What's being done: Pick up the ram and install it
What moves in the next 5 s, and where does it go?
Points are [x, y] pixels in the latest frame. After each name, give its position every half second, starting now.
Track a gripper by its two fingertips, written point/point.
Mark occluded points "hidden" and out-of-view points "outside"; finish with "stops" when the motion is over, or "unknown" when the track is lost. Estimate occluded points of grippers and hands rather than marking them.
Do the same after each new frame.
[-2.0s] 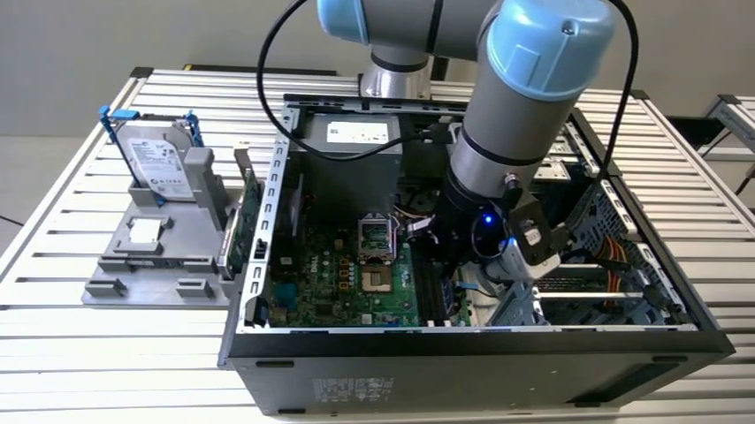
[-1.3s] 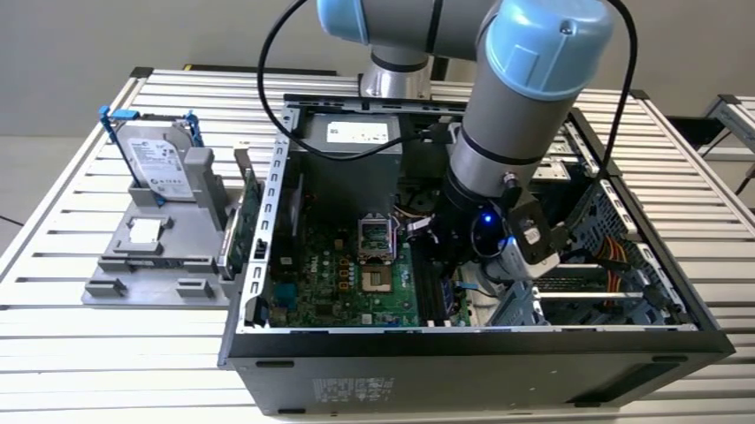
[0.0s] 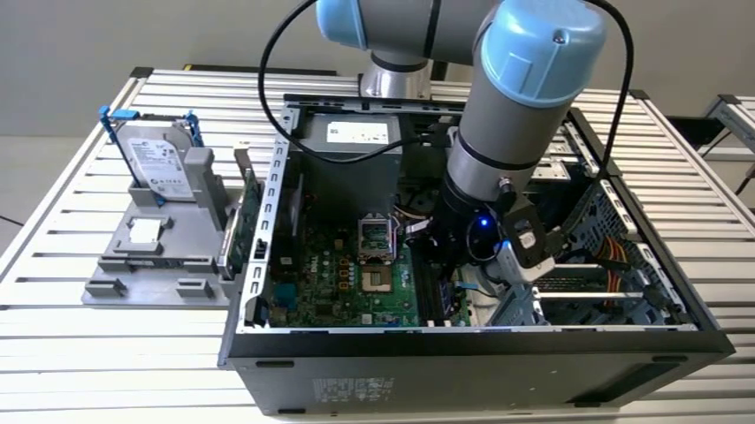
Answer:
gripper: [443, 275]/[443, 275] [443, 275]/[443, 275] [443, 275]/[443, 275] [443, 275]/[443, 275] [442, 275]/[442, 275] [442, 275]/[442, 275] [442, 275]/[442, 275] [477, 271]/[412, 269] [479, 267]/[413, 264] [482, 262]/[415, 259] [454, 265]/[439, 264]

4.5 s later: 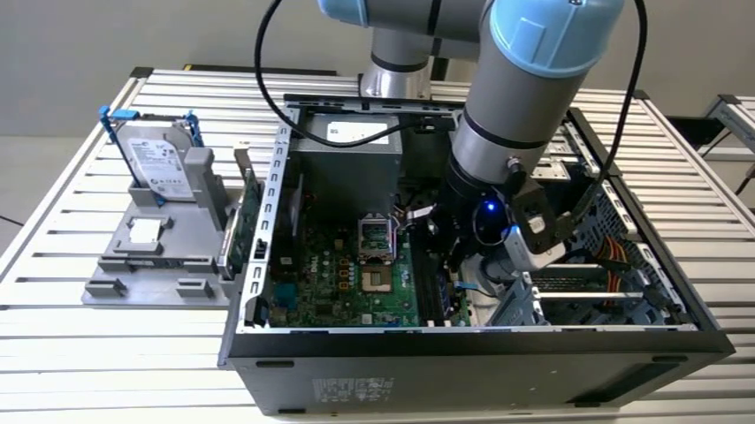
gripper: [482, 262]/[415, 259] [454, 265]/[439, 264] [446, 266]/[446, 266] stops

